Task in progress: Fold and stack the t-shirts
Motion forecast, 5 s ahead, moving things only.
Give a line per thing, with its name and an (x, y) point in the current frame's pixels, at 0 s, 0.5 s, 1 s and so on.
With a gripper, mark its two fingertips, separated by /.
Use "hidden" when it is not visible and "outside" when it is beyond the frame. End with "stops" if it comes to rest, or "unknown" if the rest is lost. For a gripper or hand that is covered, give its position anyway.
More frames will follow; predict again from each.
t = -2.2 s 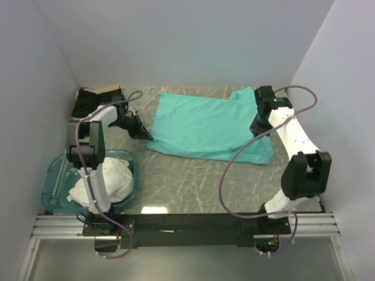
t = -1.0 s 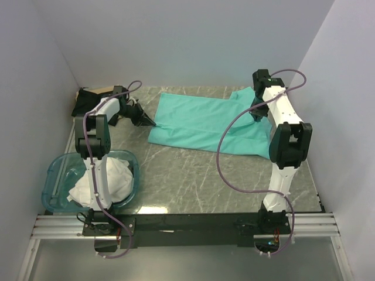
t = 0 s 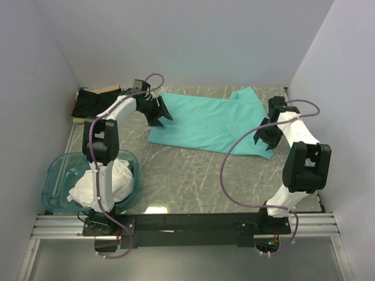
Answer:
teal t-shirt: (212, 124) (212, 124) (212, 124) (212, 124) (212, 124) (211, 131) (210, 143) (211, 152) stops
robot's left gripper: (163, 125)/(172, 119) (160, 136)/(169, 131) (160, 137)/(168, 131) (159, 125)/(168, 121) (163, 129)/(172, 125) (159, 140)/(169, 136) (156, 151)/(166, 147) (156, 163)/(166, 159) (159, 132)/(170, 127) (151, 122)/(158, 120) (154, 120)/(160, 118)
robot's right gripper: (257, 144)/(266, 149) (254, 146)/(263, 152) (260, 152)/(268, 156) (260, 134)/(268, 139) (240, 132)/(248, 136) (237, 145)/(244, 149) (239, 163)/(246, 168) (241, 172)/(249, 177) (244, 165)/(252, 170) (244, 151)/(252, 156) (243, 147)/(250, 152)

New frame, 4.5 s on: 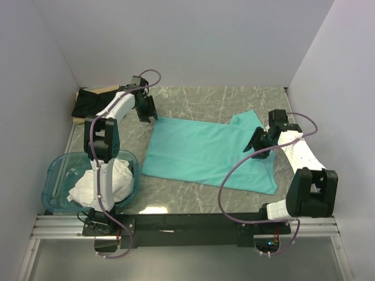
robot's left gripper: (151, 122)/(158, 120) (154, 120)/(160, 118) (158, 117)/(160, 116) (161, 119)/(161, 119) stops
robot's right gripper: (244, 151)/(252, 156) (243, 147)/(250, 152) (242, 146)/(249, 151) (248, 123)/(255, 127) (250, 109)/(257, 113) (249, 105)/(256, 109) (249, 112)/(255, 115) (252, 114)/(254, 115) (254, 111)/(257, 112) (251, 111)/(254, 112) (252, 112)/(252, 112)

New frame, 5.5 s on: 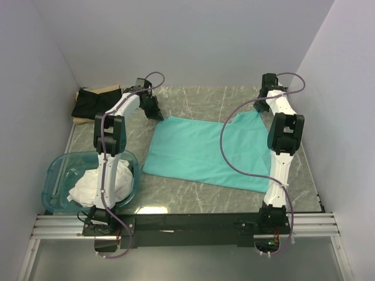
teal t-shirt: (213, 151) (219, 148) (218, 150) (216, 153) (214, 156) (213, 158) stops
robot's left gripper: (164, 120)/(164, 120) (168, 114)/(168, 114) (166, 117)/(166, 117) (158, 120)/(158, 120) (155, 126)/(155, 126) (152, 136)/(152, 136) (150, 144)/(151, 144) (146, 143)/(154, 140) (167, 132)/(175, 129) (167, 151)/(173, 148) (166, 151)/(173, 148)
robot's right gripper: (259, 111)/(259, 111) (266, 104)/(266, 104) (265, 125)/(265, 125) (266, 137)/(266, 137) (267, 148)/(267, 148) (268, 153)/(268, 153) (268, 162)/(268, 162) (260, 162)/(267, 167) (240, 154)/(246, 157) (237, 161)/(242, 164) (247, 155)/(253, 159)

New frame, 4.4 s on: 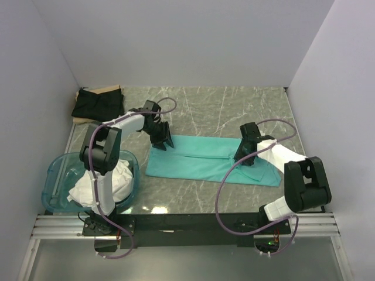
teal t-shirt: (213, 160) (213, 160) (213, 160) (212, 160) (212, 157) (212, 156) (212, 156) (212, 156) (211, 151) stops
robot's left gripper: (167, 149)/(174, 147) (166, 151)/(173, 148) (166, 151)/(173, 148) (164, 151)/(171, 148) (160, 156)/(167, 153) (157, 155)/(165, 153) (166, 153)/(173, 151) (163, 160)/(170, 158) (167, 166)/(174, 164) (179, 179)/(186, 178) (185, 171)/(191, 170)
robot's right gripper: (237, 161)/(242, 163) (242, 158)/(248, 162) (267, 145)/(272, 150) (264, 152)/(269, 156) (265, 140)/(270, 144) (262, 125)/(267, 129) (254, 138)/(259, 141) (246, 152)/(252, 155) (245, 135)/(251, 138) (244, 124)/(249, 126) (238, 120)/(244, 122)

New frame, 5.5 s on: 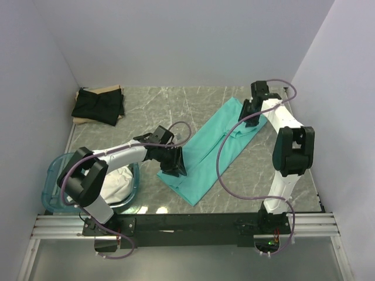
robot's left gripper: (179, 176)/(186, 174) (179, 183)/(186, 182) (188, 192)/(194, 192) (196, 195)/(203, 195) (203, 195)/(210, 195) (206, 184)/(214, 185) (187, 187)/(197, 189) (176, 190)/(188, 191) (176, 194)/(187, 195) (177, 197)/(188, 197) (179, 199)/(189, 199)
robot's right gripper: (239, 124)/(245, 126) (237, 135)/(243, 137) (234, 128)/(239, 129) (223, 124)/(228, 125) (217, 124)/(222, 125) (212, 115)/(219, 117) (224, 118)/(232, 120) (225, 178)/(233, 180) (223, 198)/(231, 200) (223, 204)/(230, 206) (224, 206)/(227, 207)

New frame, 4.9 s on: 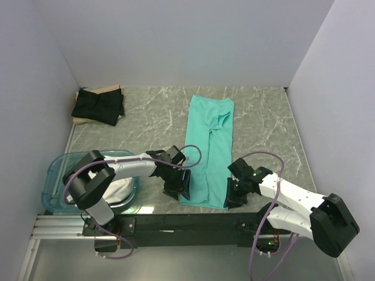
teal t-shirt: (209, 152) (209, 152) (209, 151) (209, 150) (209, 144) (209, 137) (208, 133) (207, 130) stops
robot's left gripper: (178, 199)/(189, 199) (183, 201)/(184, 201) (183, 201)/(183, 201) (182, 194)/(182, 194) (181, 181)/(181, 181) (183, 164)/(183, 164) (186, 148)/(186, 148) (189, 135)/(189, 135) (188, 133)/(188, 133) (178, 135)/(188, 132) (175, 148)/(185, 146)
robot's right gripper: (224, 206)/(227, 207) (225, 207)/(226, 207) (226, 207)/(226, 207) (225, 198)/(225, 198) (225, 189)/(225, 189) (221, 174)/(221, 174) (224, 158)/(224, 158) (226, 145)/(226, 145) (228, 141)/(228, 141) (222, 130)/(233, 133) (224, 153)/(234, 156)

